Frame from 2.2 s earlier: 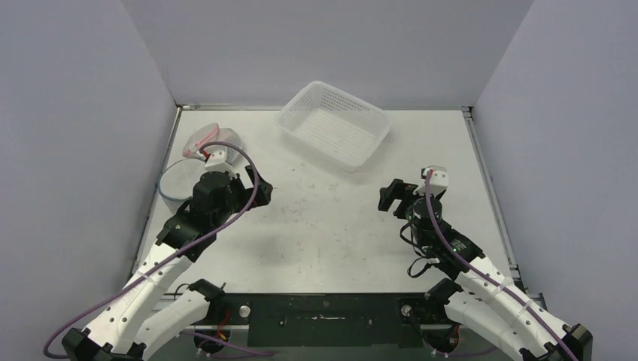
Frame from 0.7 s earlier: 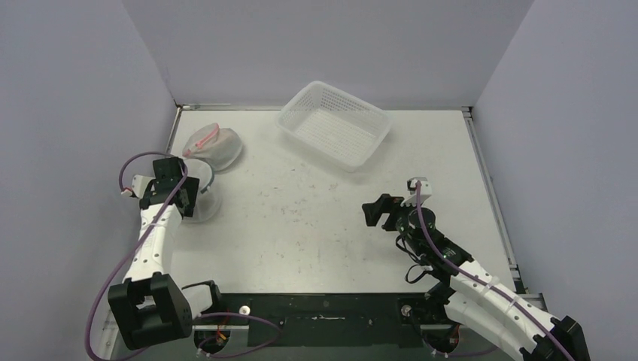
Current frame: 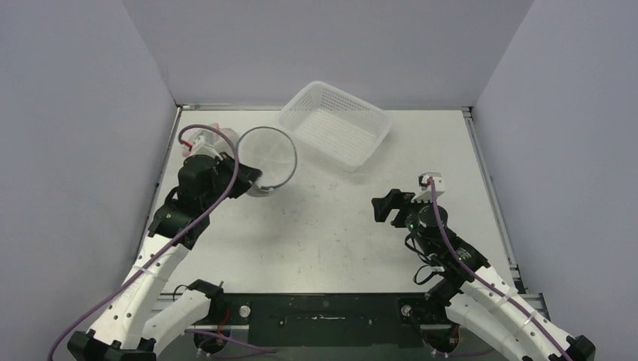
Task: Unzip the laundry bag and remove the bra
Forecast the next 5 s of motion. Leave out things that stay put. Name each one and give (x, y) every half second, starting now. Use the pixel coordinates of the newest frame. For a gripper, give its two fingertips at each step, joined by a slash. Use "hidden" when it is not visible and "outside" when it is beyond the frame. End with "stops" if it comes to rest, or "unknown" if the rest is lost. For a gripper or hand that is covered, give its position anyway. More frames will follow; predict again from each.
round white mesh laundry bag with blue-grey zipper: (266, 161) (311, 198) (317, 207) (317, 212) (316, 213) (312, 216) (318, 216) (321, 216) (321, 215) (310, 208) (305, 210)
robot's left gripper: (258, 172)/(259, 171) (300, 209)/(301, 208) (305, 212)/(306, 212) (305, 217)/(306, 217) (303, 220)/(307, 218) (296, 224)/(306, 220) (291, 238)/(303, 231) (300, 232)/(304, 229) (303, 224)/(304, 223) (296, 216)/(297, 215) (294, 217)/(294, 216)
robot's right gripper: (373, 199)/(401, 200) (377, 198)/(402, 203) (361, 206)/(382, 208) (328, 224)/(349, 225) (331, 214)/(341, 217) (334, 212)/(336, 213) (341, 213)/(343, 215) (341, 215)/(343, 216) (332, 219)/(354, 219) (343, 217)/(365, 213) (310, 234)/(324, 227)

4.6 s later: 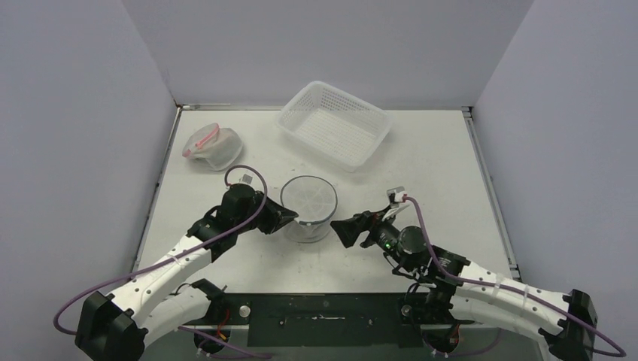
round white mesh laundry bag with blue-grey zipper: (308, 208) (304, 210) (302, 210) (302, 210) (302, 210) (302, 210) (307, 210) (332, 213) (349, 217) stops
robot's left gripper: (295, 215)/(296, 214) (292, 216)/(293, 215) (292, 215)/(293, 213) (292, 215)/(293, 213) (292, 215)/(293, 213) (292, 215)/(293, 214) (295, 214)/(296, 213) (315, 216)/(316, 215) (322, 211)/(339, 202) (302, 235)/(318, 223) (318, 231)/(328, 224)
robot's right gripper: (331, 223)/(353, 215) (307, 233)/(320, 225) (304, 232)/(315, 226) (302, 229)/(311, 224) (302, 227)/(307, 224) (306, 224)/(308, 223) (320, 222)/(322, 222) (336, 235)/(339, 233) (336, 245)/(339, 244) (331, 243)/(334, 242) (329, 244)/(332, 243)

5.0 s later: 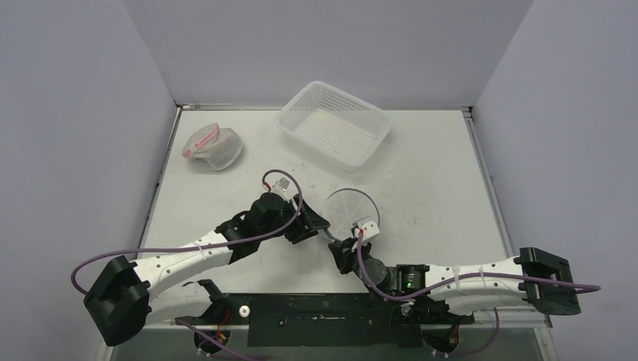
round white mesh laundry bag with blue-grey zipper: (352, 218) (351, 218) (349, 218) (346, 218) (333, 216) (330, 216) (329, 217) (330, 218) (332, 219) (342, 218) (346, 216)
robot's left gripper: (318, 230)/(328, 223) (324, 224)/(327, 222) (325, 222)/(326, 221) (323, 220)/(324, 219) (298, 220)/(318, 208) (292, 240)/(309, 227) (304, 230)/(311, 224) (310, 227)/(312, 225) (312, 222)/(314, 221) (323, 215)/(325, 215) (319, 215)/(339, 208)
robot's right gripper: (329, 244)/(332, 243) (331, 244)/(333, 243) (343, 243)/(345, 242) (354, 243)/(357, 242) (336, 242)/(339, 241) (318, 243)/(321, 241) (315, 244)/(318, 242) (321, 242)/(323, 241) (335, 239)/(337, 238) (345, 238)/(348, 237) (339, 238)/(342, 237)

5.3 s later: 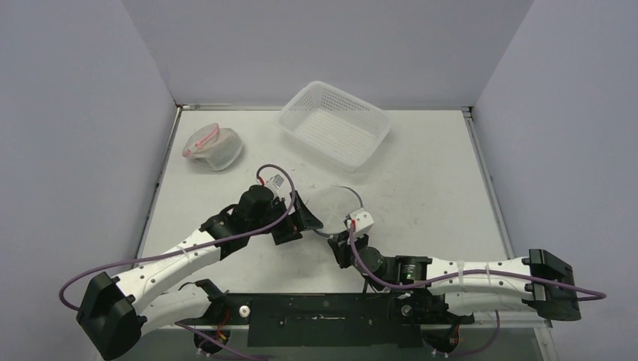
round white mesh laundry bag with blue-grey zipper: (334, 216) (334, 219) (335, 222) (337, 225) (343, 219) (346, 217) (338, 221) (334, 221) (335, 224) (339, 227) (343, 225)
robot's left gripper: (302, 235)/(322, 224) (310, 233)/(322, 223) (320, 225)/(321, 224) (320, 222)/(322, 221) (329, 212)/(330, 212) (332, 213)/(334, 212) (302, 221)/(322, 212) (308, 237)/(323, 227) (316, 227)/(318, 226) (320, 223)/(322, 222) (331, 215)/(332, 214)
robot's right gripper: (329, 240)/(332, 238) (320, 243)/(323, 241) (323, 241)/(326, 240) (341, 240)/(343, 239) (348, 239)/(350, 238) (346, 239)/(349, 238) (332, 243)/(335, 241) (320, 243)/(322, 242) (320, 242)/(323, 241) (339, 241)/(341, 240) (350, 240)/(352, 239)

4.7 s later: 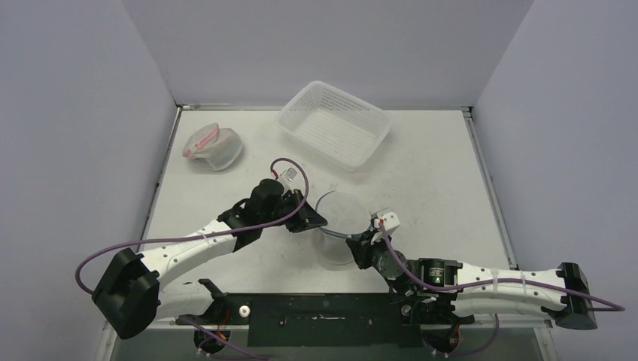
round white mesh laundry bag with blue-grey zipper: (342, 228) (345, 222) (337, 221) (329, 219) (327, 220) (328, 223) (330, 229) (339, 227) (333, 222) (331, 223) (331, 227)
robot's left gripper: (325, 221)/(326, 221) (326, 216)/(335, 213) (295, 234)/(315, 225) (294, 242)/(312, 230) (307, 232)/(313, 228) (313, 224)/(314, 223) (312, 223)/(314, 222) (318, 215)/(327, 211) (286, 227)/(307, 216) (298, 234)/(315, 221) (314, 229)/(319, 227)
robot's right gripper: (348, 239)/(350, 238) (348, 240)/(350, 239) (334, 242)/(336, 240) (315, 245)/(318, 243) (313, 245)/(315, 244) (318, 240)/(321, 239) (339, 240)/(341, 239) (342, 241)/(345, 239) (326, 246)/(329, 244) (316, 243)/(319, 242) (321, 243)/(324, 241)

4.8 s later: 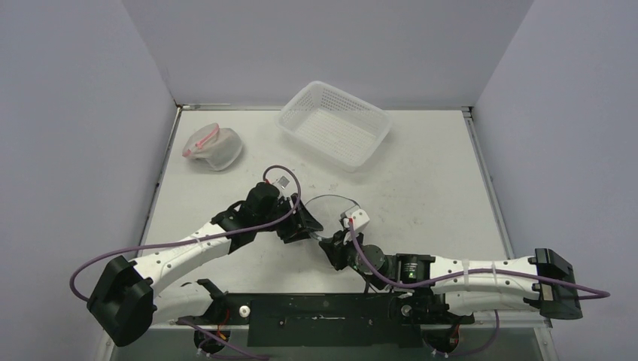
round white mesh laundry bag with blue-grey zipper: (331, 225) (332, 230) (329, 227) (329, 226) (324, 227) (325, 227) (328, 229) (327, 227) (325, 225) (321, 221) (316, 217)
robot's left gripper: (311, 234)/(321, 227) (315, 226)/(317, 225) (312, 222)/(313, 221) (298, 227)/(319, 215) (283, 236)/(303, 223) (301, 236)/(317, 226) (310, 225)/(311, 224) (309, 222)/(310, 221) (307, 223)/(308, 223) (301, 221)/(302, 220) (298, 219)/(299, 218)
robot's right gripper: (320, 242)/(323, 240) (330, 242)/(332, 241) (345, 242)/(348, 241) (340, 243)/(342, 242) (318, 243)/(320, 241) (313, 244)/(316, 242) (324, 244)/(327, 242) (337, 244)/(339, 242) (339, 244)/(342, 243) (332, 243)/(349, 244) (326, 230)/(342, 237)

